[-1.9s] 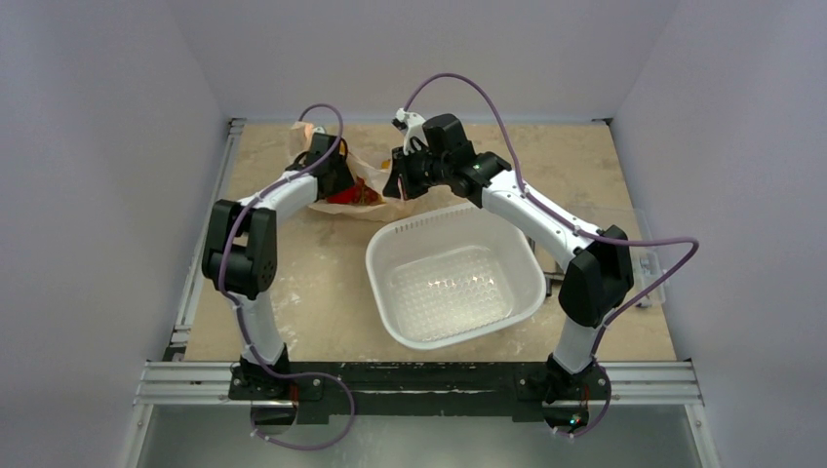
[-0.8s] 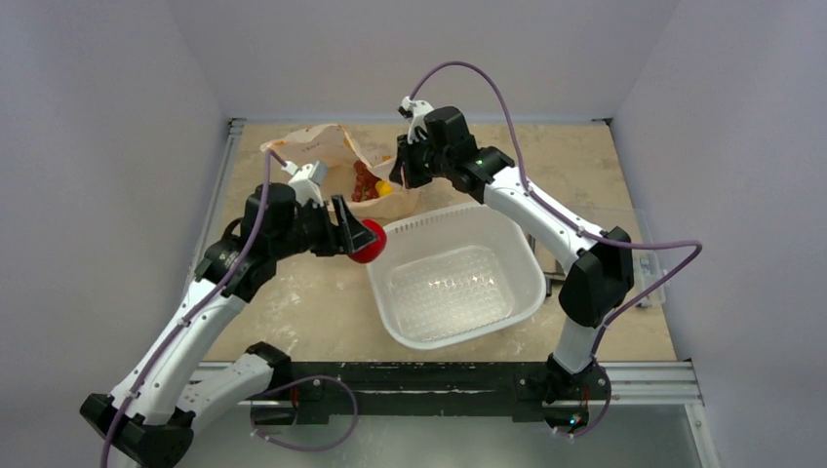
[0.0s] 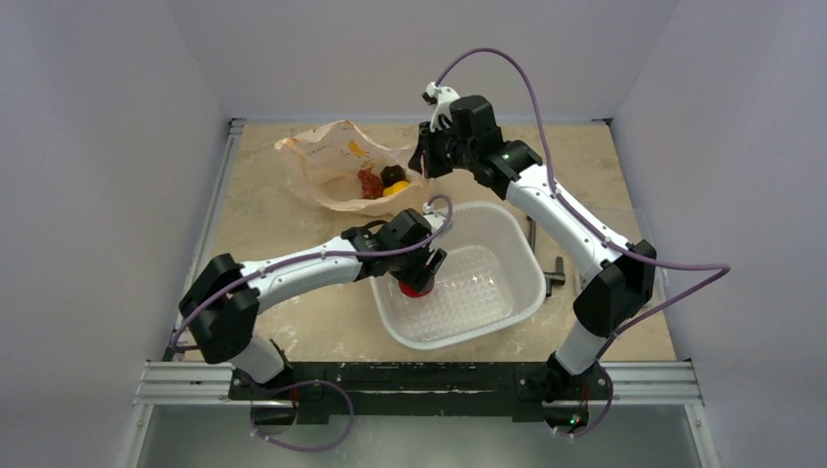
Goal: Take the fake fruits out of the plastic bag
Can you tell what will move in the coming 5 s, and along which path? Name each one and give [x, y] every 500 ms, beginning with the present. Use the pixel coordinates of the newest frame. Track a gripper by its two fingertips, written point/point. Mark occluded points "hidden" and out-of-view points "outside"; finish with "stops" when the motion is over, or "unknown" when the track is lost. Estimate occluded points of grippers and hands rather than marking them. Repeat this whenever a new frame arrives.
translucent plastic bag: [354, 168] [353, 171] [353, 174] [355, 177] [363, 183] [367, 185] [368, 182] [368, 174] stops
red tomato: [415, 282] [415, 286] [416, 305] stops
bunch of red grapes: [370, 182] [370, 185] [371, 187] hidden [372, 199] [373, 198] [375, 197] [375, 189] [376, 187] [368, 181] [356, 177]
robot's left gripper: [410, 270]/[429, 284] [412, 273]/[431, 289] [403, 259]/[432, 285] [361, 210]/[388, 218] [369, 186]/[380, 185] [369, 211]/[381, 209] [356, 205]/[378, 200] [354, 185]/[377, 179] [363, 194]/[378, 189] [359, 189]/[364, 188] [351, 183]/[356, 182]
robot's right gripper: [410, 164]/[411, 163] [405, 167]/[406, 167] [404, 173]/[405, 173] [402, 176]/[403, 176] [400, 180]/[401, 179] [409, 182]/[411, 182] stops

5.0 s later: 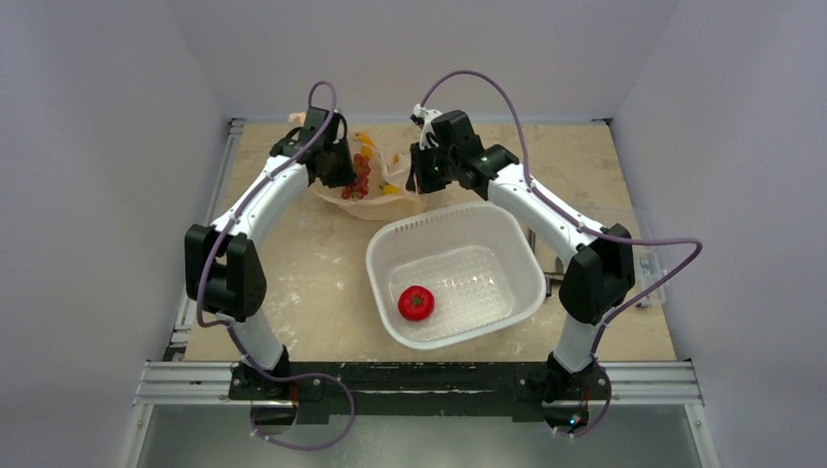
bunch of red grapes: [357, 177] [354, 177] [403, 243] [426, 257] [446, 266] [441, 260] stops
yellow pear: [390, 191] [392, 189] [392, 185] hidden hidden hidden [401, 189] [397, 192] hidden [379, 204] hidden
robot's left gripper: [352, 182]/[357, 181] [347, 180]/[352, 178] [397, 249]/[401, 251] [428, 258]/[431, 261] [438, 261]/[441, 265] [430, 253]/[440, 269] [392, 206]/[415, 229] [345, 186]/[372, 192] [358, 192]/[378, 191] [344, 200]/[363, 198] [372, 210]/[391, 207]
robot's right gripper: [408, 186]/[409, 185] [405, 178]/[406, 178] [398, 159]/[400, 159] [399, 157]/[401, 157] [407, 153]/[408, 153] [406, 154]/[408, 154] [408, 157]/[409, 157] [396, 162]/[397, 162] [379, 172]/[380, 172] [362, 189]/[362, 189] [389, 193]/[390, 193]

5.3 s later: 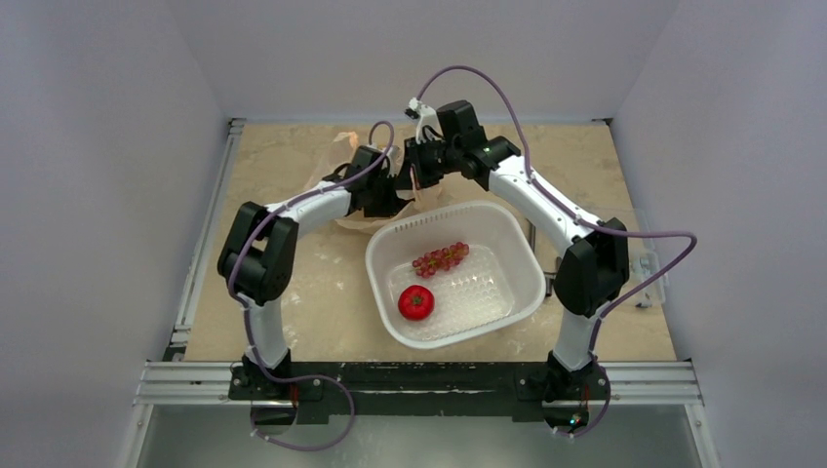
translucent plastic bag: [372, 186] [370, 180] [360, 183] [363, 189] [365, 185] [366, 181] [369, 175] [370, 175] [369, 177] [368, 173] [366, 169]
yellow pear: hidden hidden [377, 195] [374, 193] [378, 193] [381, 193] [381, 192] [369, 194] [353, 199] [360, 216] [425, 266]
robot's left gripper: [390, 214]/[417, 212] [376, 213]/[390, 211] [328, 201]/[340, 197] [348, 206]/[370, 197] [364, 197]/[388, 187] [369, 192]/[395, 176] [374, 191]/[394, 179] [363, 200]/[386, 191] [334, 197]/[360, 190] [346, 215]/[369, 219] [422, 266]/[438, 281]
robot's right gripper: [395, 186]/[396, 186] [398, 187]/[399, 187] [380, 205]/[381, 205] [402, 200]/[403, 199] [396, 197]/[397, 197] [394, 198]/[395, 197] [394, 197]/[395, 196] [396, 193]/[397, 192] [397, 189]/[398, 189] [397, 182]/[398, 181] [387, 167]/[388, 167]

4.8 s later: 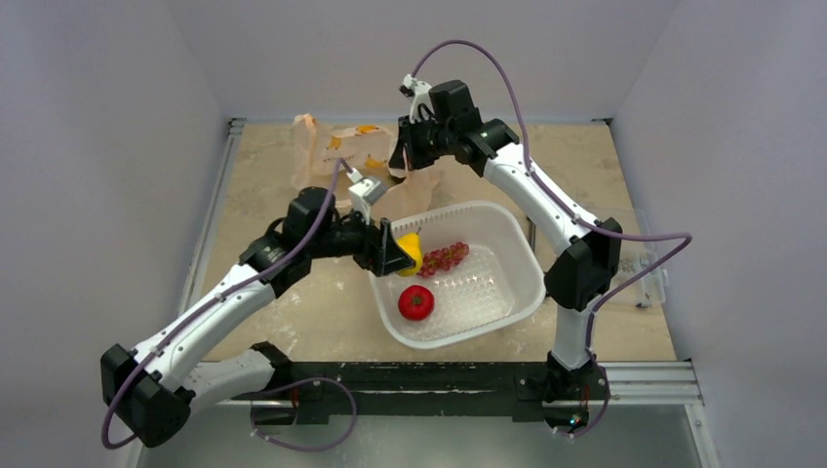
translucent plastic bag: [367, 168] [364, 171] [368, 181] [368, 181] [371, 184] [372, 186] [371, 189] [348, 197] [344, 215] [340, 217] [351, 205]
yellow pear: [407, 253] [453, 284] [448, 305] stops
dark purple round fruit: [398, 175] [401, 178] [402, 180] [402, 180] hidden hidden hidden hidden [358, 221] [357, 221] [360, 214]
robot's left gripper: [397, 248]/[413, 260] [449, 277]/[464, 297] [443, 294]/[455, 317] [440, 291]/[453, 319] [401, 255]/[420, 284] [352, 201]/[385, 210] [339, 199]/[364, 196] [310, 215]/[331, 210] [345, 229]/[357, 226] [337, 225]/[368, 217] [340, 216]/[371, 208]
robot's right gripper: [390, 164]/[391, 164] [397, 170]/[398, 170] [401, 173]/[402, 173] [401, 174]/[402, 174] [400, 177]/[401, 177] [386, 180]/[387, 180] [377, 183]/[378, 183] [345, 216]/[346, 216] [371, 207]/[372, 207] stops

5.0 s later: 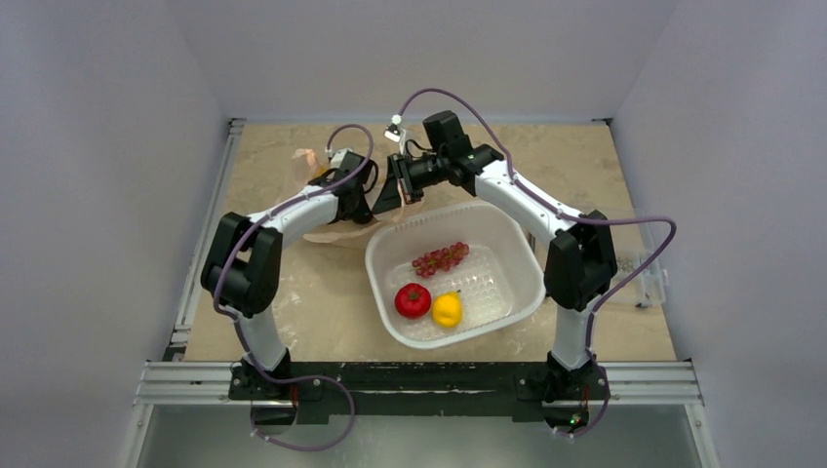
translucent plastic bag: [351, 204] [349, 199] [346, 194] [358, 198] [383, 154] [376, 150] [381, 158] stops
dark purple round fruit: [360, 213] [358, 211] [355, 208] [358, 194] [403, 223] [446, 243] [458, 245] [465, 258] [461, 274] stops
robot's left gripper: [340, 216]/[371, 208] [353, 201]/[367, 198] [344, 205]/[360, 203] [342, 193]/[359, 192] [386, 218]/[400, 221] [437, 235]/[450, 242] [446, 234]/[459, 241] [456, 249]/[469, 258] [458, 264]/[470, 276] [441, 246]/[467, 271] [294, 182]/[338, 206]
robot's right gripper: [373, 212]/[374, 212] [375, 210]/[375, 210] [375, 211]/[376, 211] [379, 197]/[380, 197] [400, 124]/[401, 124] [404, 123]/[432, 127] [415, 92]/[448, 97] [485, 106]/[523, 119] [516, 130]/[558, 143] [521, 140]/[564, 151] [548, 178]/[595, 187]

